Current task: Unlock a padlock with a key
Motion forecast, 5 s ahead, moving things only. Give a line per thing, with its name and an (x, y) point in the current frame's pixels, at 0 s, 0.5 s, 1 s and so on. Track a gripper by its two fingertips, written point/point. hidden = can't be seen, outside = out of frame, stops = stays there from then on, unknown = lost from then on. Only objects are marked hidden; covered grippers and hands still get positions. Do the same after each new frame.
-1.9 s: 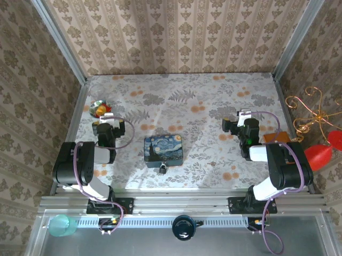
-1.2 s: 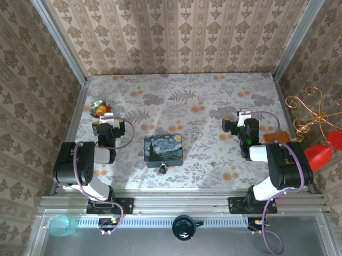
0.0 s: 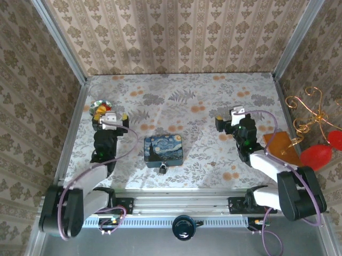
robot's left gripper: (101, 113)/(122, 112) (100, 129)/(116, 120) (131, 136)/(148, 135) (127, 136)/(145, 138) (131, 140)/(149, 142) (132, 141)/(151, 144) (132, 141)/(151, 144) (132, 141)/(151, 144) (132, 141)/(151, 144) (132, 140)/(151, 144) (139, 138)/(156, 144)
robot's right gripper: (219, 115)/(239, 112) (210, 109)/(228, 109) (195, 128)/(214, 128) (207, 156)/(222, 158) (207, 165)/(216, 167) (207, 163)/(214, 164) (210, 163)/(215, 164) (210, 162)/(215, 163) (212, 162)/(215, 163) (213, 161)/(213, 161) (200, 150)/(200, 151)

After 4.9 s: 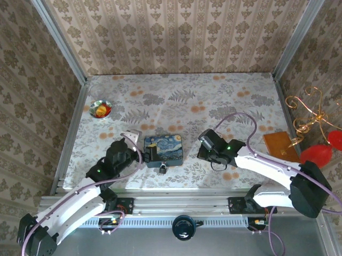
robot's left gripper: (138, 138)/(155, 143) (148, 135)/(161, 139) (158, 135)/(166, 137) (163, 134)/(168, 135) (165, 134)/(168, 135) (169, 135)/(169, 135) (162, 128)/(162, 128) (158, 133)/(158, 133) (162, 133)/(162, 133) (165, 134)/(165, 134) (166, 135)/(166, 135)
robot's right gripper: (202, 151)/(202, 152) (180, 140)/(181, 140) (171, 137)/(172, 138) (169, 139)/(169, 139) (169, 137)/(170, 138) (171, 139)/(171, 139) (170, 138)/(175, 141) (168, 136)/(173, 136) (168, 136)/(171, 134) (167, 138)/(168, 136) (167, 138)/(167, 137)

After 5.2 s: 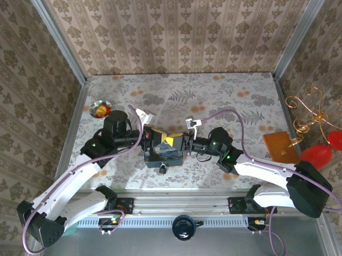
Starry Night tin box: (164, 151) (164, 151) (164, 151) (164, 146) (165, 138) (165, 130) (167, 127) (167, 127) (166, 126) (167, 127) (169, 129)
small silver key: (166, 137) (175, 137) (186, 138) (189, 139) (190, 139) (190, 139) (191, 140) (191, 140) (191, 142) (187, 145) (182, 153)
robot's left gripper: (166, 134)/(166, 134) (154, 132)/(162, 135) (151, 154)/(162, 158) (157, 165)/(169, 166) (157, 155)/(170, 155) (164, 139)/(176, 139) (157, 145)/(169, 145) (160, 144)/(169, 144) (166, 140)/(170, 140) (172, 142)/(174, 142) (174, 141)/(175, 140)
robot's right gripper: (168, 137)/(168, 137) (178, 136)/(179, 136) (190, 137)/(190, 137) (191, 137)/(191, 137) (191, 138)/(192, 138) (192, 137)/(192, 137) (194, 139)/(194, 139) (193, 140)/(194, 140) (193, 141)/(194, 142) (188, 145)/(189, 145) (182, 154)/(182, 154)

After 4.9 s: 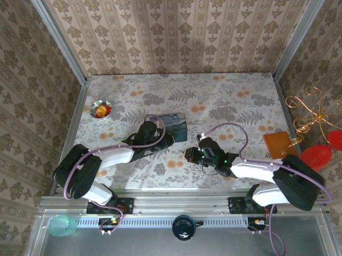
small silver key: (183, 153) (178, 154) (178, 149) (178, 148) (178, 146) (178, 145) (179, 144) stops
robot's right gripper: (185, 152)/(185, 152) (180, 153)/(180, 153) (181, 149)/(181, 150) (181, 149)/(181, 149) (181, 146)/(181, 146) (181, 144)/(181, 144) (180, 145)/(181, 145) (181, 143)/(181, 143) stops

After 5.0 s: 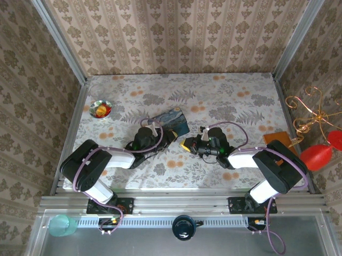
Starry Night tin box: (169, 125) (170, 125) (172, 126) (173, 126) (173, 126) (173, 126) (174, 132) (174, 134) (173, 135) stops
small silver key: (180, 142) (181, 143) (182, 143) (183, 142) (182, 143) (181, 144) (180, 148) (178, 155) (175, 158) (171, 156) (168, 155)
robot's left gripper: (177, 136)/(178, 135) (178, 136)/(179, 135) (179, 137)/(180, 135) (180, 137)/(181, 136) (180, 138)/(180, 137) (180, 139)/(181, 138) (179, 143)/(180, 142) (175, 146)/(177, 145) (175, 145)/(176, 144) (173, 147)/(174, 146) (171, 148)/(172, 147)
robot's right gripper: (182, 142)/(182, 142) (182, 142)/(182, 142) (184, 141)/(184, 141) (184, 140)/(184, 141) (183, 141)/(184, 141) (181, 142)/(182, 142) (181, 143)/(185, 146) (181, 151)/(186, 146) (175, 163)/(179, 155) (172, 155)/(176, 149) (169, 154)/(173, 150)

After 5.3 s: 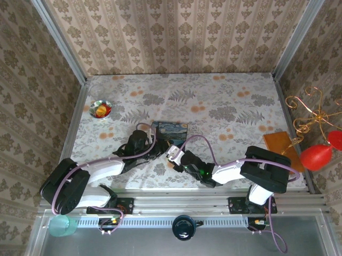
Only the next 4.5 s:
small silver key: hidden hidden hidden hidden (171, 154) (172, 158) (172, 162) (173, 163) (172, 163) (170, 161)
robot's left gripper: (170, 146)/(171, 145) (170, 146)/(171, 145) (170, 146)/(171, 145) (170, 146)/(171, 145) (172, 147)/(173, 146) (165, 148)/(167, 148) (171, 153)/(173, 153) (167, 151)/(173, 149) (144, 141)/(154, 139) (141, 142)/(152, 140)
robot's right gripper: (170, 154)/(174, 149) (169, 153)/(172, 149) (170, 152)/(172, 149) (169, 152)/(170, 151) (171, 153)/(173, 152) (177, 149)/(185, 146) (189, 146)/(198, 145) (192, 145)/(200, 144) (178, 154)/(186, 153) (172, 146)/(181, 145)

